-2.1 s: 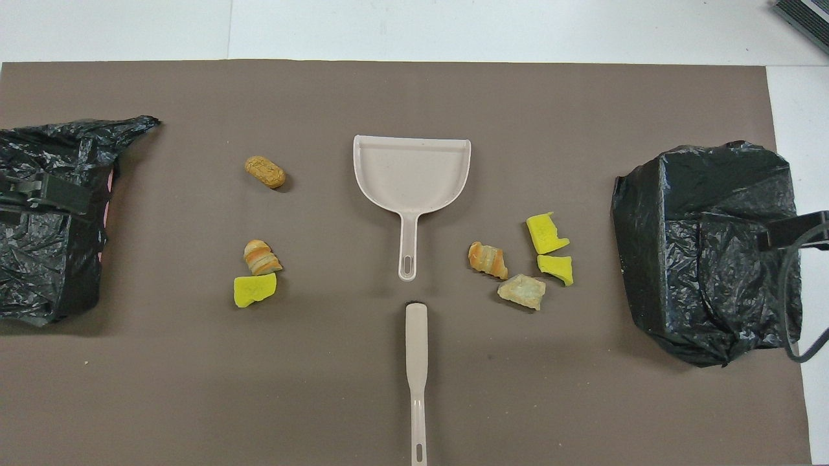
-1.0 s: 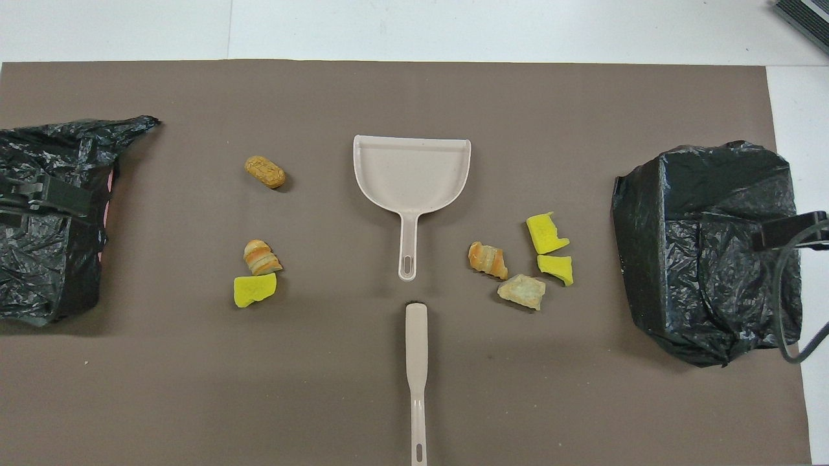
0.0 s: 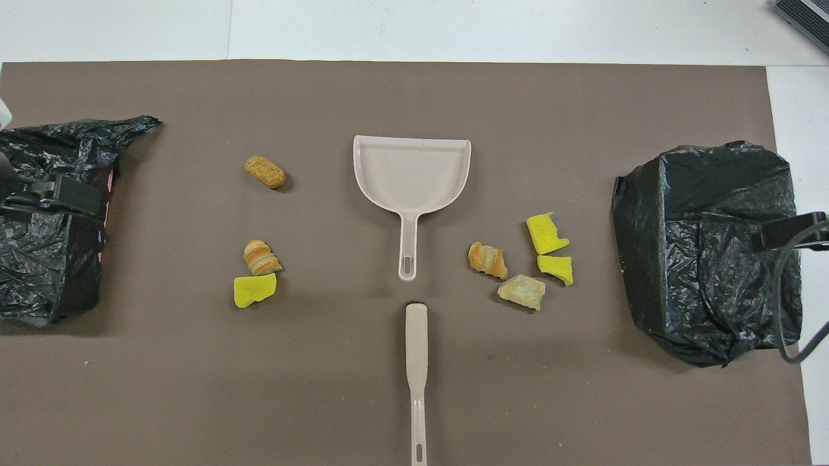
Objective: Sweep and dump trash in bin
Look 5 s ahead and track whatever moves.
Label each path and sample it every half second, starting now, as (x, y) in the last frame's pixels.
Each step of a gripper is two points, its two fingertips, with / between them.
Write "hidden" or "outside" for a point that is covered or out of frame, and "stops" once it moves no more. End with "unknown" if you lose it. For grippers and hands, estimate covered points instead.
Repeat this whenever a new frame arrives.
beige hand brush: (417, 378) (417, 378) (417, 378) (417, 378) (417, 378) (417, 378) (417, 378) (406, 369) (363, 344) (294, 311) (242, 312)
robot's left gripper: (97, 212)/(27, 214) (122, 212)/(53, 211) (214, 237)/(152, 226) (329, 297)/(273, 281) (416, 376)/(364, 361) (440, 418)/(391, 405) (438, 425)/(398, 419) (416, 406)/(402, 405) (378, 375)/(364, 375) (309, 333)/(295, 337) (273, 331)/(261, 341)
robot's right gripper: outside/(759, 242) outside/(759, 244) outside/(760, 244) outside/(761, 243) outside/(759, 244) (822, 255)/(749, 253) (808, 256)/(735, 256) (807, 256)/(735, 256) (765, 245)/(694, 245) (657, 215)/(595, 213) (533, 215)/(479, 207)

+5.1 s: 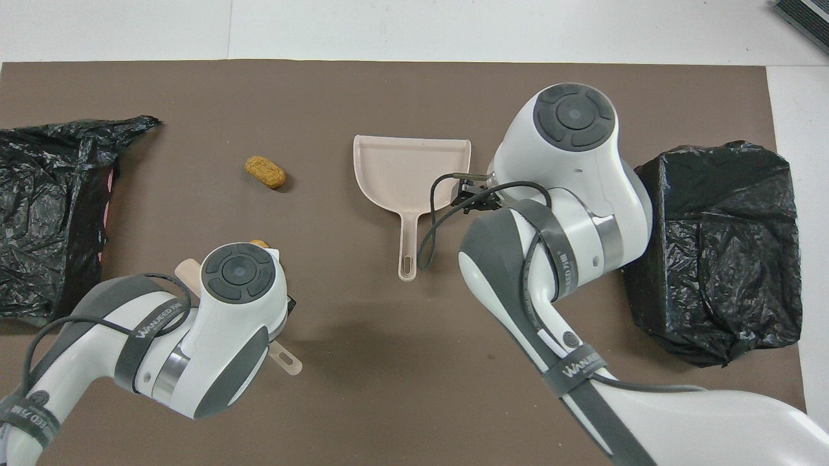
beige dustpan: (412, 181) (412, 181) (412, 181) (412, 181) (411, 181) (410, 185) (408, 248) (413, 278) (419, 291) (417, 294) (392, 295)
beige hand brush: (234, 313) (246, 314) (260, 304) (278, 302) (250, 243) (260, 182) (251, 203) (239, 255) (232, 286) (224, 283) (216, 230)
brown nugget: (266, 171) (266, 171) (266, 171) (266, 171) (266, 171) (266, 171) (266, 177) (261, 195) (270, 194) stops
striped pastry piece: (262, 258) (266, 255) (286, 247) (309, 240) stops
yellow sponge piece: hidden hidden (297, 279) (321, 283) stops
robot's left gripper: (268, 332)/(257, 342) (273, 332)/(261, 340) (272, 331)/(259, 333) (290, 335)/(276, 335) (253, 268)/(238, 268) (266, 211)/(253, 210) (249, 233)/(236, 230) (232, 296)/(218, 292) (221, 325)/(207, 320) (216, 265)/(201, 262) (206, 233)/(193, 229)
robot's right gripper: (521, 216)/(469, 208) (457, 230)/(407, 224) (441, 243)/(392, 241) (430, 248)/(399, 248) (424, 248)/(408, 249) (467, 242)/(452, 251) (484, 280)/(475, 294) (504, 313)/(497, 329) (505, 317)/(498, 334) (479, 325)/(472, 341) (466, 321)/(459, 337)

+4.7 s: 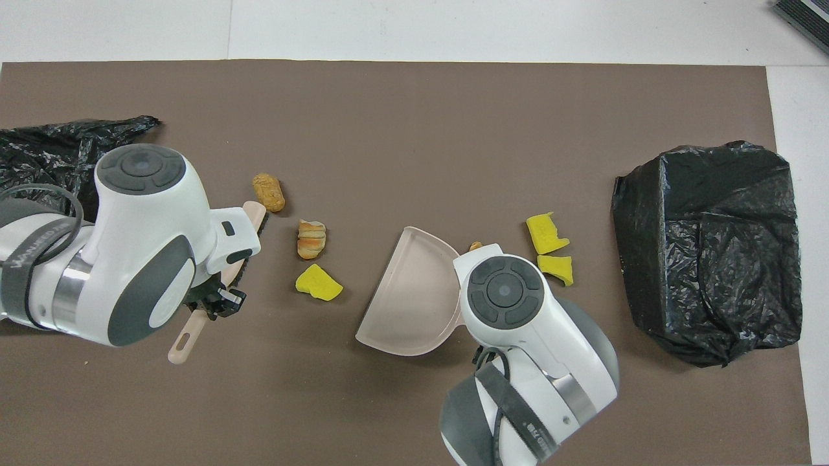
beige dustpan: (416, 295) (378, 296) (377, 299) (377, 299) (377, 299) (381, 295) (409, 263) (492, 231) (644, 214) (744, 236) (772, 251)
beige hand brush: (220, 277) (219, 211) (256, 260) (277, 292) (304, 325) (256, 298) (265, 299) (298, 316) (348, 350) (359, 361) (364, 361)
brown nugget: (268, 193) (274, 197) (312, 226) (341, 261) (396, 296) (384, 257) (412, 221) (488, 188) (630, 171) (720, 192) (726, 210)
striped pastry piece: (311, 238) (312, 240) (321, 252) (346, 295) (388, 325) (393, 320) (416, 291) (494, 263) (643, 248) (746, 266) (764, 273)
yellow sponge piece: (317, 282) (316, 283) (315, 289) (323, 317) (361, 336) (362, 332) (383, 301) (460, 272) (611, 259) (714, 282) (739, 298)
robot's left gripper: (218, 245)/(205, 242) (210, 240)/(198, 235) (239, 296)/(228, 288) (299, 355)/(288, 347) (293, 360)/(281, 354) (255, 329)/(242, 327) (259, 328)/(246, 327) (309, 345)/(296, 345) (359, 386)/(346, 387) (373, 390)/(344, 393) (338, 321)/(288, 332)
robot's right gripper: (470, 324)/(464, 340) (459, 324)/(452, 340) (457, 326)/(451, 342) (458, 327)/(451, 342) (458, 327)/(451, 342) (459, 327)/(452, 342) (483, 309)/(474, 324) (577, 266)/(568, 283) (748, 252)/(740, 269) outside outside

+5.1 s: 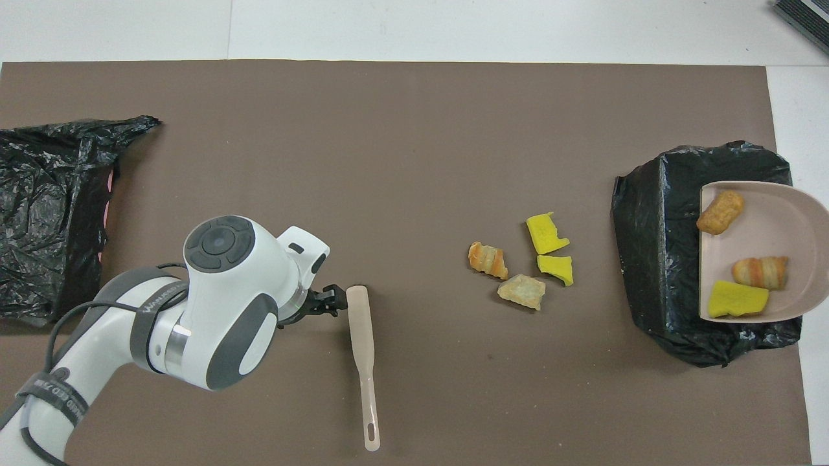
beige dustpan: (772, 252) (773, 258) (778, 258) (744, 232) (659, 192) (513, 152) (405, 146) (370, 159) stops
brown nugget: (720, 212) (688, 221) (681, 207) hidden hidden (681, 207) stops
striped pastry piece: (760, 272) (733, 276) (696, 254) hidden (677, 254) stops
yellow sponge piece: (737, 299) (718, 308) (698, 303) (703, 301) stops
robot's left gripper: (333, 309)/(284, 320) (269, 222)/(221, 241) (196, 188)/(142, 198) (133, 195)/(72, 198) (112, 207)/(44, 208) (110, 209)/(42, 210) (112, 221)/(43, 219) (115, 225)/(47, 221) (117, 224)/(48, 221) (174, 221)/(111, 211) (264, 219)/(209, 209)
robot's right gripper: outside outside outside outside (730, 246)/(713, 263) (532, 228)/(513, 232) (403, 215)/(386, 215) (374, 231)/(359, 231) (392, 227)/(341, 223) (414, 300)/(354, 304) (415, 376)/(359, 383)

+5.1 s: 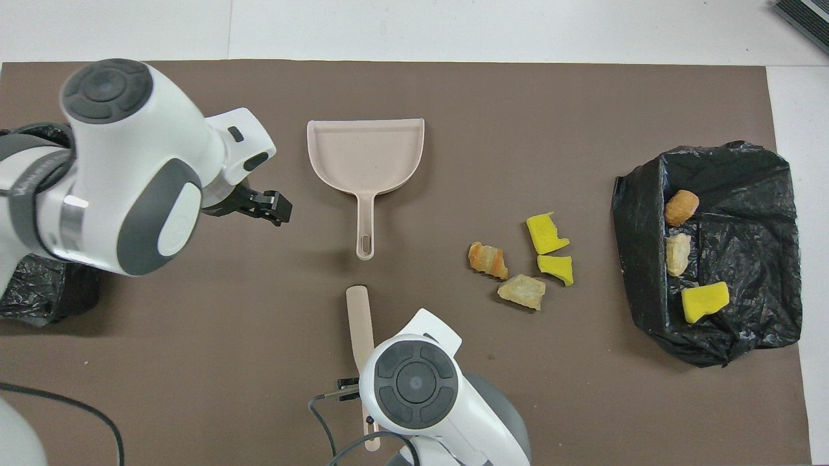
beige dustpan: (367, 163) (367, 163) (366, 163) (364, 161) (349, 150) (309, 129) (298, 146) (315, 188) (368, 246) (386, 269) (388, 280)
beige hand brush: (364, 361) (364, 361) (364, 361) (366, 361) (370, 360) (410, 346) (498, 314) (602, 274) (584, 285) (515, 304) (450, 306)
striped pastry piece: (487, 260) (487, 260) (487, 260) (487, 260) (487, 260) (487, 260) (487, 260) (487, 260) (487, 260) (459, 263) (376, 272)
pale bread chunk: (522, 291) (522, 291) (522, 291) (522, 291) (522, 291) (522, 291) (522, 291) (522, 291) (522, 291) (486, 314) (456, 324)
yellow sponge piece: (545, 233) (545, 233) (545, 233) (545, 233) (545, 233) (545, 233) (545, 233) (545, 233) (544, 233) (488, 239) (398, 264)
small yellow sponge piece: (556, 268) (556, 268) (556, 268) (556, 268) (556, 268) (556, 268) (556, 268) (556, 268) (554, 268) (488, 286) (407, 305)
robot's left gripper: (281, 217)/(227, 209) (356, 210)/(305, 207) (391, 224)/(344, 223) (377, 218)/(353, 218) (356, 203)/(340, 204) (290, 182)/(272, 180) (231, 200)/(217, 189) (234, 207)/(232, 190) (298, 252)/(298, 235) (313, 282)/(312, 266) (327, 300)/(326, 284)
robot's right gripper: (415, 379)/(360, 387) (388, 399)/(337, 413) (392, 398)/(351, 410) (388, 399)/(357, 407) (384, 397)/(371, 402) (425, 388)/(411, 392) (527, 355)/(511, 356) (618, 315)/(603, 316) (600, 320)/(586, 321) (529, 342)/(516, 343) (446, 349)/(434, 350)

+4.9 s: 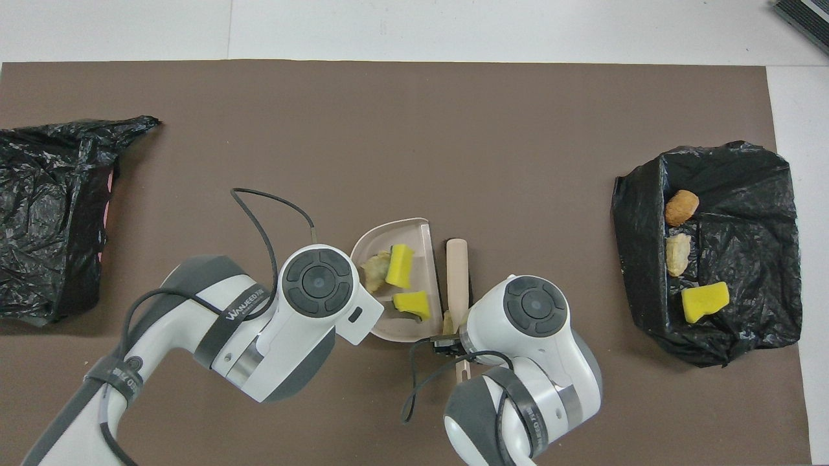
beige dustpan: (387, 281) (391, 278) (387, 271) (389, 290) (389, 295) (387, 287) (372, 265) (323, 212) (233, 177) (130, 179) (49, 205)
beige hand brush: (460, 308) (425, 302) (493, 309) (491, 353) (437, 360) (426, 347) (440, 357) (435, 385) (426, 398) stops
striped pastry piece: (376, 271) (377, 277) (371, 271) (370, 285) (377, 292) (372, 281) (355, 259) (303, 209) (213, 173) (113, 172) hidden
pale bread chunk: (456, 324) hidden (459, 317) (459, 317) (421, 318) (404, 304) (391, 283) (340, 233) (248, 200) (145, 203) (55, 227)
yellow sponge piece: (399, 265) (394, 260) (391, 250) (392, 267) (395, 276) (392, 262) (375, 239) (324, 184) (235, 148) (137, 146) (53, 170)
small yellow sponge piece: (412, 303) (395, 312) (389, 308) (383, 326) (394, 334) (378, 310) (362, 289) (308, 239) (214, 206) (111, 205) hidden
robot's left gripper: (322, 298)/(321, 281) (328, 295)/(326, 278) (318, 289)/(317, 273) (319, 301)/(318, 285) (324, 316)/(323, 299) (318, 304)/(316, 288) (282, 256)/(280, 239) (222, 212)/(220, 194) (134, 187)/(133, 168) (13, 189)/(14, 170) outside
robot's right gripper: (467, 350)/(454, 350) (433, 344)/(420, 344) (514, 387)/(499, 387) (495, 401)/(481, 400) (439, 401)/(426, 400) (432, 390)/(418, 388) (438, 429)/(423, 428) (441, 447)/(426, 447) (427, 446)/(413, 447) (446, 428)/(395, 430) (488, 372)/(432, 369)

